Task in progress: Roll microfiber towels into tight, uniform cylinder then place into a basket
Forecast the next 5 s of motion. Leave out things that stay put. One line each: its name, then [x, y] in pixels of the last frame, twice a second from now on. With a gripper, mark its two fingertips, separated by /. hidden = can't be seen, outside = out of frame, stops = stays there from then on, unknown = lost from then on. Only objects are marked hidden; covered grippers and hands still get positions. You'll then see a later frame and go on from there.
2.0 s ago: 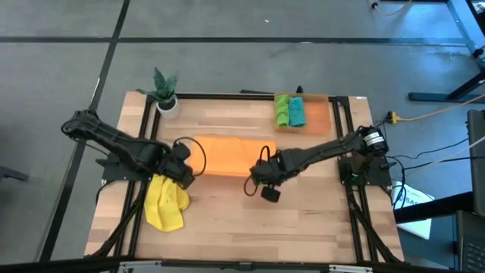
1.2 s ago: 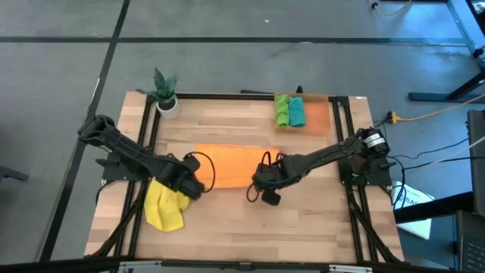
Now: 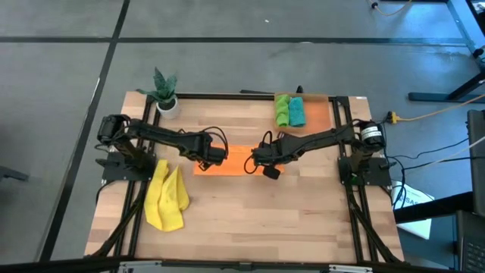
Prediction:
robot's left gripper: [192, 149]/[192, 149] [192, 146]/[192, 146] [192, 147]/[192, 147] [192, 145]/[192, 145] [193, 146]/[193, 146] [191, 140]/[194, 143] [196, 148]/[199, 151] [202, 155]/[205, 157] [197, 162]/[199, 164] [201, 176]/[203, 178] [211, 190]/[213, 193]
robot's right gripper: [275, 155]/[275, 154] [274, 155]/[276, 150] [274, 156]/[277, 150] [274, 156]/[276, 150] [274, 156]/[276, 150] [274, 156]/[276, 150] [267, 171]/[270, 165] [269, 172]/[272, 167] [270, 167]/[274, 162] [268, 158]/[272, 153] [264, 149]/[267, 144]

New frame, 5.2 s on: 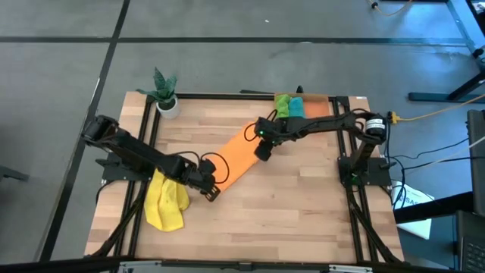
robot's left gripper: [212, 183]/[214, 186] [195, 173]/[197, 176] [198, 177]/[200, 179] [203, 187]/[205, 189] [208, 196]/[210, 198] [205, 193]/[206, 196] [204, 189]/[204, 193] [204, 190]/[204, 193] [204, 192]/[204, 195] [204, 192]/[204, 195] [207, 189]/[207, 193]
robot's right gripper: [262, 145]/[265, 141] [249, 159]/[252, 153] [251, 156]/[253, 151] [253, 148]/[256, 143] [246, 138]/[248, 133] [241, 151]/[242, 144] [246, 197]/[244, 190] [245, 205]/[243, 198] [241, 210]/[237, 204] [239, 208]/[236, 203] [238, 207]/[238, 207]

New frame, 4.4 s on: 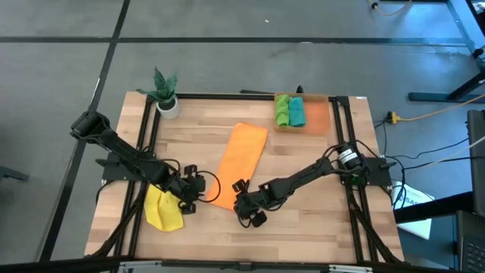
robot's left gripper: [204, 192]/[204, 195] [206, 190]/[206, 193] [207, 189]/[208, 193] [207, 198]/[205, 204] [208, 197]/[206, 202] [210, 197]/[208, 202] [209, 198]/[208, 201] [209, 200]/[209, 200] [216, 196]/[216, 196] [213, 189]/[213, 189] [216, 181]/[216, 181]
robot's right gripper: [239, 209]/[236, 203] [238, 207]/[238, 207] [238, 207]/[238, 207] [238, 207]/[238, 207] [237, 207]/[237, 206] [237, 206]/[237, 206] [236, 206]/[236, 206] [237, 205]/[237, 204] [240, 206]/[240, 206] [240, 203]/[240, 203] [246, 190]/[246, 190]

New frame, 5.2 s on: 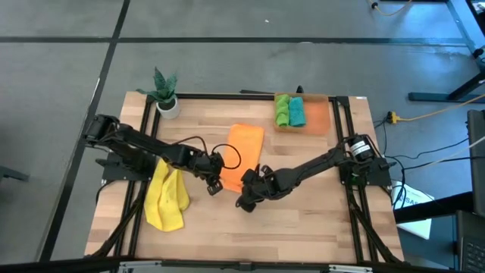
robot's left gripper: [219, 178]/[219, 178] [222, 177]/[222, 177] [225, 173]/[226, 174] [225, 166]/[227, 170] [223, 184]/[222, 189] [228, 184]/[227, 189] [226, 184]/[226, 189] [226, 184]/[226, 189] [226, 184]/[226, 186] [223, 189]/[223, 189] [228, 186]/[228, 186]
robot's right gripper: [247, 187]/[247, 187] [252, 181]/[252, 181] [254, 180]/[255, 179] [255, 180]/[259, 174] [252, 195]/[252, 186] [251, 195]/[251, 187] [251, 192]/[251, 184] [250, 193]/[250, 186] [251, 190]/[251, 188] [250, 191]/[250, 191] [253, 192]/[253, 192]

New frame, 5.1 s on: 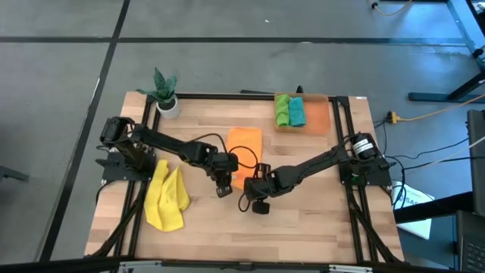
orange microfiber towel: [243, 158] [244, 153] [244, 150] stops
robot's left gripper: [229, 183]/[229, 183] [227, 175]/[227, 175] [227, 168]/[227, 168] [228, 166]/[228, 166] [229, 161]/[230, 163] [228, 157]/[230, 160] [224, 168]/[225, 172] [226, 171]/[225, 175] [220, 173]/[220, 178] [215, 167]/[216, 171] [221, 168]/[221, 172]
robot's right gripper: [253, 190]/[253, 189] [256, 177]/[256, 177] [255, 172]/[255, 172] [255, 164]/[255, 164] [255, 165]/[256, 162] [256, 159]/[258, 153] [261, 171]/[262, 164] [256, 178]/[256, 171] [261, 180]/[261, 173] [273, 178]/[274, 171] [274, 181]/[275, 174]

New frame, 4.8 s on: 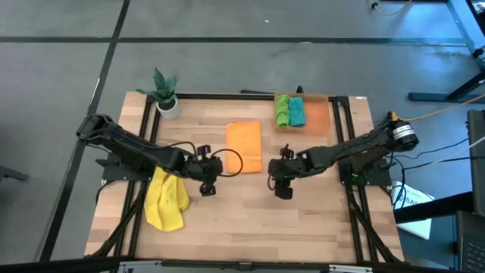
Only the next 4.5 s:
robot's left gripper: [220, 169]/[220, 173] [221, 168]/[222, 172] [223, 169]/[224, 173] [226, 169]/[227, 173] [226, 172]/[227, 176] [230, 168]/[231, 172] [230, 167]/[230, 172] [228, 167]/[228, 172] [227, 167]/[227, 170] [225, 174]/[225, 174]
robot's right gripper: [273, 180]/[274, 173] [272, 181]/[273, 174] [265, 181]/[264, 174] [258, 173]/[257, 166] [258, 172]/[257, 165] [256, 172]/[255, 165] [256, 172]/[255, 165] [256, 172]/[255, 165] [256, 171]/[255, 167] [256, 175]/[256, 175]

